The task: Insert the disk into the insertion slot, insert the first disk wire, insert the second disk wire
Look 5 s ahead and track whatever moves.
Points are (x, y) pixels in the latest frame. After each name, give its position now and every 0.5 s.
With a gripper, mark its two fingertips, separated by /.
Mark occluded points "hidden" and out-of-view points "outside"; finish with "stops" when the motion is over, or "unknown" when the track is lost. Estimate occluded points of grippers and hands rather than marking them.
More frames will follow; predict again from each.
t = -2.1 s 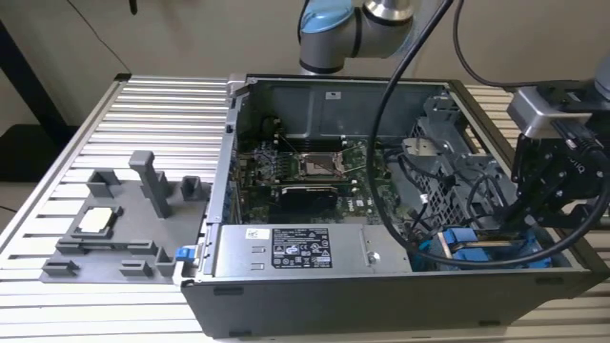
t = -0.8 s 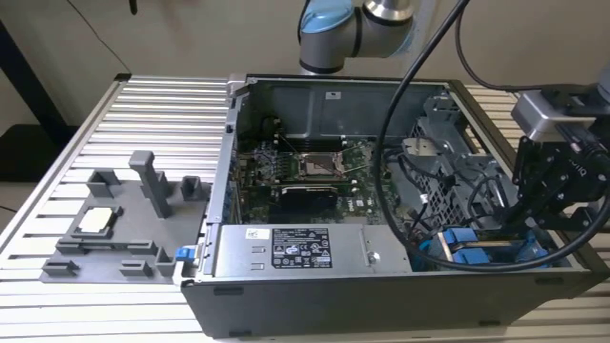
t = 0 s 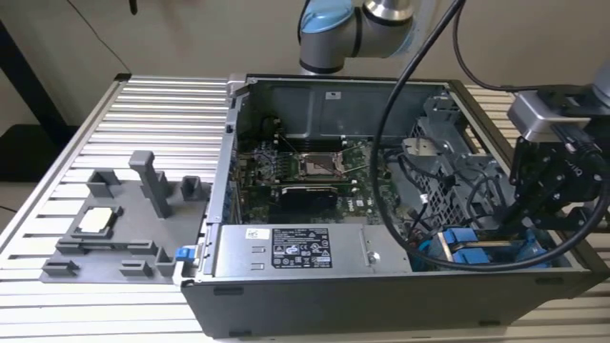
gripper: (510, 220)/(513, 226) (508, 220)/(512, 226) (508, 220)/(511, 226) (508, 221)/(512, 227) (509, 221)/(513, 227) (507, 224)/(511, 230) (504, 222)/(511, 232) (511, 210)/(522, 226) (522, 198)/(533, 215) (531, 188)/(543, 204) (529, 186)/(541, 202)

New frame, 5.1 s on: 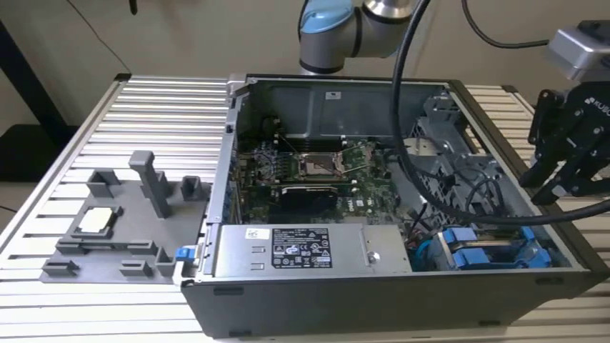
gripper: (528, 184)/(540, 200) (519, 173)/(530, 188) (511, 163)/(521, 177) (503, 159)/(512, 173) (486, 160)/(495, 173) (469, 160)/(477, 174) (452, 161)/(460, 175) (450, 163)/(459, 177) (451, 167)/(460, 180) (450, 169)/(460, 182) (440, 172)/(450, 185)

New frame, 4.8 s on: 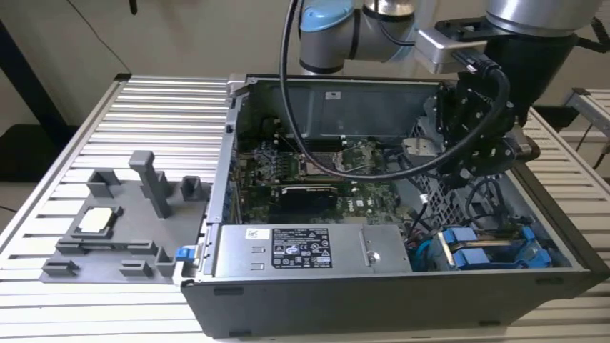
black disk data cable: (424, 172) (424, 172) (424, 172) (424, 172) (424, 172) (425, 172) (426, 171) (426, 171) (431, 172) (439, 173) (447, 175)
gripper: (444, 171)/(455, 184) (436, 170)/(446, 183) (438, 169)/(448, 181) (438, 171)/(448, 183) (440, 174)/(449, 186) (441, 176)/(449, 185) (444, 180)/(447, 183) (444, 180)/(447, 183) (447, 182)/(449, 185) (458, 188)/(461, 191) (471, 195)/(474, 198)

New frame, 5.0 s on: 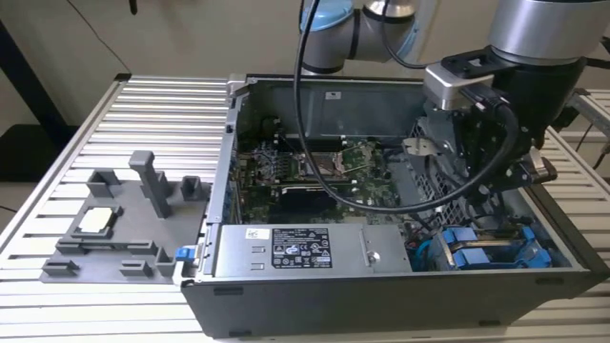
black disk data cable: (447, 175) (452, 181) (457, 187) stops
gripper: (471, 195)/(474, 198) (478, 204)/(482, 208) (485, 215)/(488, 219) (490, 224)/(494, 228) (490, 224)/(494, 228) (486, 218)/(490, 222) (485, 215)/(489, 220) (486, 216)/(489, 220) (488, 216)/(491, 221) stops

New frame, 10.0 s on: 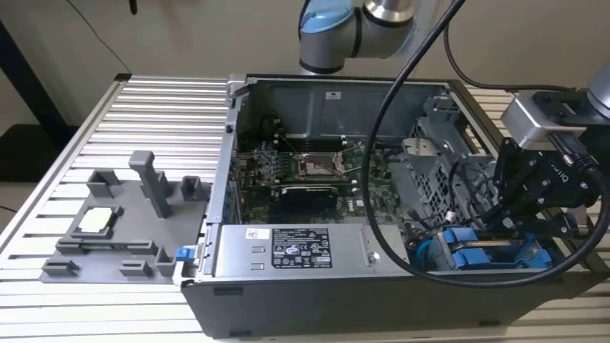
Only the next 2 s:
gripper: (491, 221)/(493, 225) (489, 223)/(491, 228) (488, 219)/(493, 229) (496, 211)/(501, 220) (505, 200)/(511, 210)

